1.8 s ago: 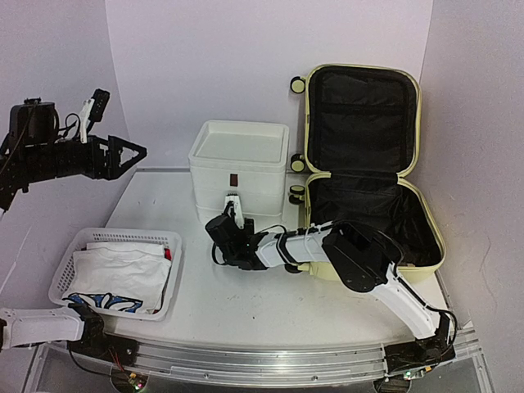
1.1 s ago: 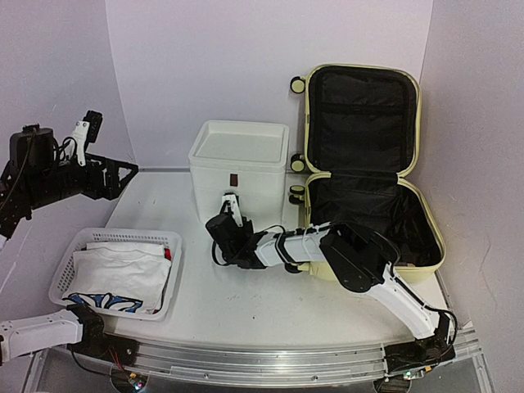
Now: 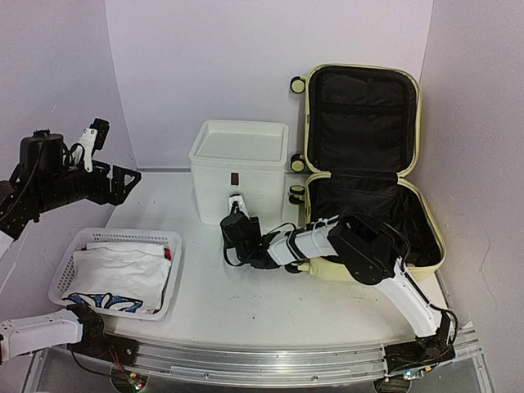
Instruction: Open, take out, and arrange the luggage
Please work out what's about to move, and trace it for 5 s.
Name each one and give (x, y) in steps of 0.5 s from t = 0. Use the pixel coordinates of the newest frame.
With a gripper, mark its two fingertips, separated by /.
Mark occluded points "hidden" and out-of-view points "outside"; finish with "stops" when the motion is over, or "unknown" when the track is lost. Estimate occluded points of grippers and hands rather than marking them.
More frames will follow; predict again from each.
white bottom drawer with brown handle: (240, 214) (241, 213) (241, 212) (241, 221) (240, 230) (239, 233) stops
robot's left gripper: (109, 168)/(139, 176) (109, 167)/(139, 176) (108, 167)/(138, 176) (108, 167)/(138, 176) (110, 168)/(140, 177) (115, 175)/(146, 184) (121, 178)/(155, 179) (133, 181)/(165, 177) (117, 195)/(147, 188) (121, 195)/(149, 189) (122, 193)/(150, 188)
robot's right gripper: (231, 223)/(250, 219) (235, 221)/(246, 220) (241, 217)/(241, 217) (244, 226)/(244, 226) (240, 247)/(240, 247) (237, 264)/(266, 249) (336, 205)/(370, 189) (376, 208)/(407, 214) (387, 234)/(413, 250) (396, 253)/(409, 263) (397, 262)/(405, 273)

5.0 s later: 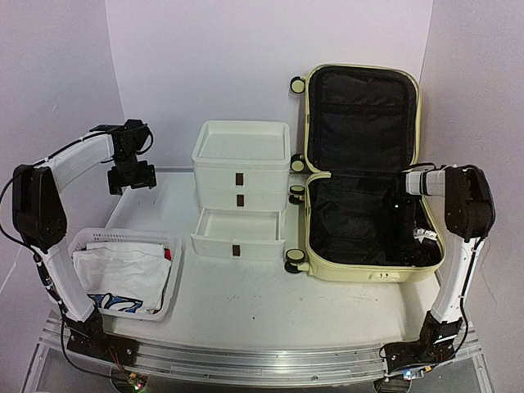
small perfume bottle with gold cap: (411, 265) (410, 263) (397, 231) (350, 214) (273, 205) (236, 214) hidden hidden (246, 223) hidden hidden
robot's left gripper: (122, 193)/(150, 188) (120, 178)/(148, 173) (127, 171)/(154, 165) (148, 175)/(170, 165) (163, 143)/(180, 131) (150, 138)/(169, 130) (150, 141)/(169, 134) (150, 141)/(170, 134) (154, 146)/(173, 138) stops
robot's right gripper: (398, 261)/(406, 272) (398, 261)/(402, 268) (396, 226)/(405, 235) (350, 193)/(359, 192) (263, 196)/(267, 185) (238, 230)/(240, 218) (246, 235)/(248, 224) (247, 237)/(252, 216) (250, 234)/(266, 203) (249, 263)/(255, 251) (248, 263)/(255, 246)

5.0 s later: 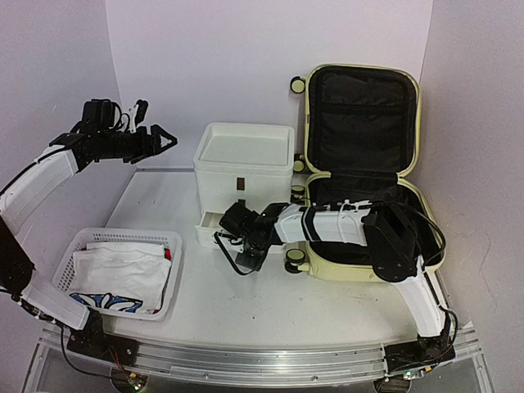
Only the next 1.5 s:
white bottom drawer with brown handle: (242, 232) (244, 220) stops
robot's left gripper: (157, 148)/(176, 141) (157, 149)/(176, 141) (157, 149)/(176, 142) (141, 136)/(162, 132)
robot's right gripper: (248, 261)/(255, 244) (247, 242)/(254, 223) (253, 250)/(269, 223) (354, 199)/(388, 192)

